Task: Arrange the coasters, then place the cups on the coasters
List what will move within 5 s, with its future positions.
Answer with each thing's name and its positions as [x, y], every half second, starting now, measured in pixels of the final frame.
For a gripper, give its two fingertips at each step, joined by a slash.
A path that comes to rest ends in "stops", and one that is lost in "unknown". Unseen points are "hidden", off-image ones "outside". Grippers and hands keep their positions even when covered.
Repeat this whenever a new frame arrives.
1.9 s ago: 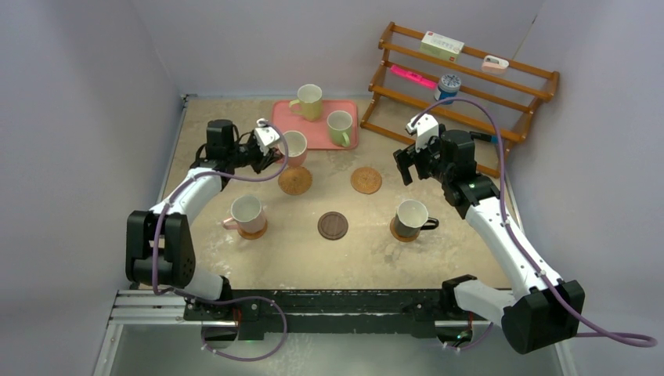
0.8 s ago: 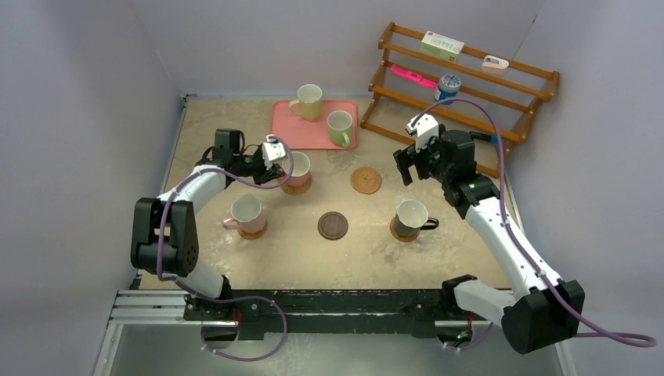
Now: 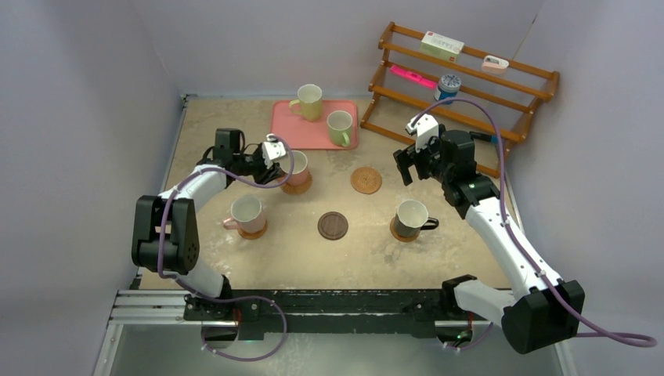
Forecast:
robot's left gripper: [281, 165]/[284, 174] [276, 152]/[284, 176] [261, 139]/[276, 166] [234, 128]/[260, 154] [226, 155]/[254, 176] [219, 153]/[249, 171] stops
robot's right gripper: [398, 165]/[425, 147] [397, 165]/[424, 148] [385, 150]/[410, 132] [365, 140]/[389, 123] [348, 138]/[370, 124] [339, 139]/[359, 128] [338, 141]/[356, 131] [338, 143]/[354, 134] [340, 141]/[351, 135] [340, 137]/[347, 133] [343, 135]/[345, 134]

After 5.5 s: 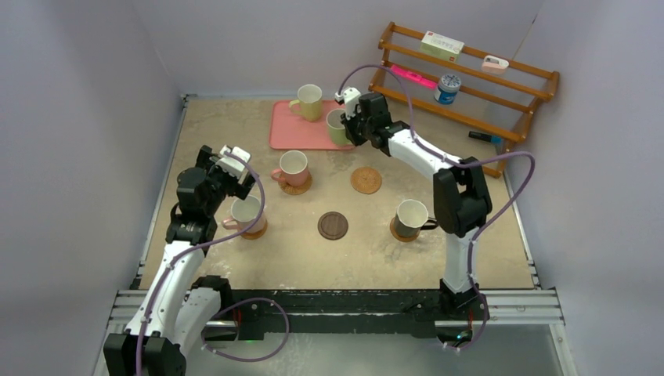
green mug: [339, 127] [347, 124] [364, 130] [371, 151] [371, 157] [371, 160] [370, 163] [369, 163] [369, 165] stops
robot's right gripper: [348, 134]/[350, 133] [356, 129]/[358, 127] [377, 138]/[379, 137] [382, 161]/[384, 159] [382, 165]/[383, 163] [381, 167]/[383, 165] [380, 172]/[382, 170] stops

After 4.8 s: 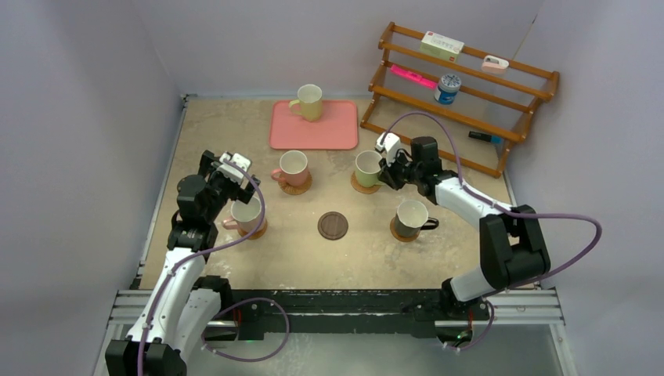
robot's left gripper: [223, 157]/[253, 175] [223, 157]/[254, 175] [224, 157]/[254, 175] [224, 157]/[254, 175] [225, 157]/[255, 175] [225, 157]/[255, 175] [225, 157]/[255, 175] [227, 148]/[256, 167] [247, 82]/[272, 105] [279, 90]/[297, 109] [289, 101]/[304, 118]
robot's right gripper: [379, 176]/[381, 174] [379, 177]/[381, 175] [380, 176]/[381, 174] [380, 176]/[381, 174] [379, 177]/[381, 175] [379, 177]/[380, 175] [374, 181]/[385, 166] [375, 175]/[392, 152] [390, 177]/[410, 151] [396, 198]/[414, 170] [397, 204]/[415, 176]

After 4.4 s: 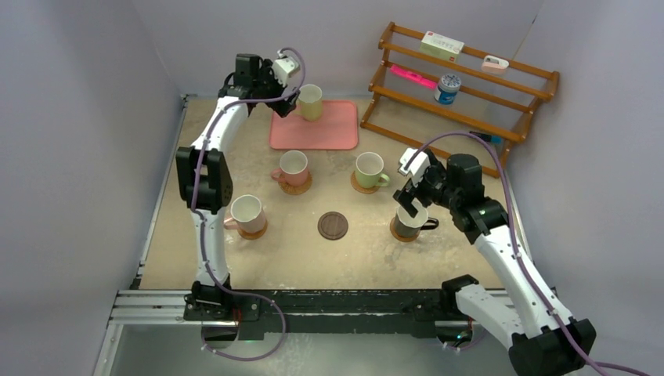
pale yellow mug: [308, 102] [308, 102] [308, 102] [308, 103] [309, 103] [312, 103] [313, 103] [310, 93] [301, 73] [303, 86] [308, 108]
robot's left gripper: [278, 87]/[296, 106] [288, 100]/[303, 117] [295, 105]/[307, 119] [303, 116]/[310, 124] [299, 110]/[306, 118] [304, 109]/[310, 114] [303, 109]/[306, 111] [300, 102]/[303, 104] [288, 69]/[292, 72] [291, 93]/[294, 96] [295, 110]/[297, 113]
robot's right gripper: [395, 196]/[414, 169] [397, 204]/[415, 176] [403, 206]/[422, 177] [404, 207]/[423, 178] [404, 206]/[424, 177] stops

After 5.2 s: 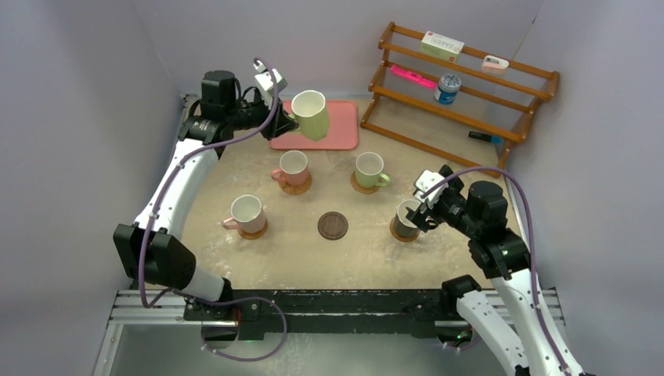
pale yellow mug: [309, 115] [309, 142] [311, 159] [323, 183] [327, 201] [331, 207] [331, 210] [332, 210] [331, 214] stops
robot's left gripper: [296, 119]/[299, 123] [295, 145]/[297, 150] [298, 161]/[300, 165] [309, 183]/[310, 188] [313, 201]/[314, 206] [316, 205]/[317, 210] [317, 208]/[318, 213] [318, 210]/[319, 214] stops

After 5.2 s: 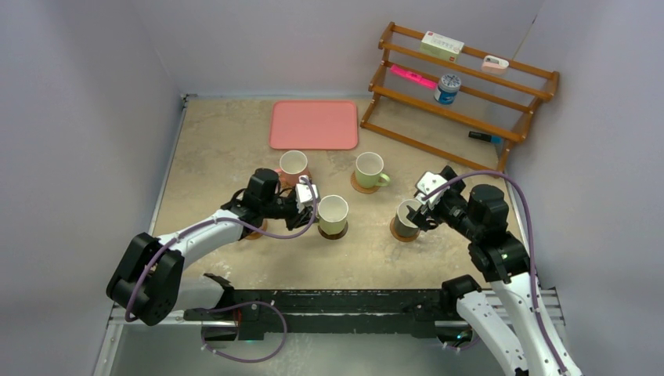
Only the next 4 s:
robot's left gripper: [318, 214]/[319, 219] [319, 216]/[320, 220] [318, 216]/[319, 220] [316, 207]/[319, 231] [306, 192]/[313, 224] [274, 169]/[295, 199] [220, 172]/[256, 189] [208, 179]/[246, 192] [206, 181]/[245, 194]
robot's right gripper: [408, 204]/[429, 175] [408, 204]/[429, 175] [408, 204]/[429, 175] [408, 204]/[430, 175] [408, 205]/[430, 176] [419, 194]/[449, 172] [425, 190]/[460, 174] [440, 201]/[479, 186] [430, 209]/[466, 191]

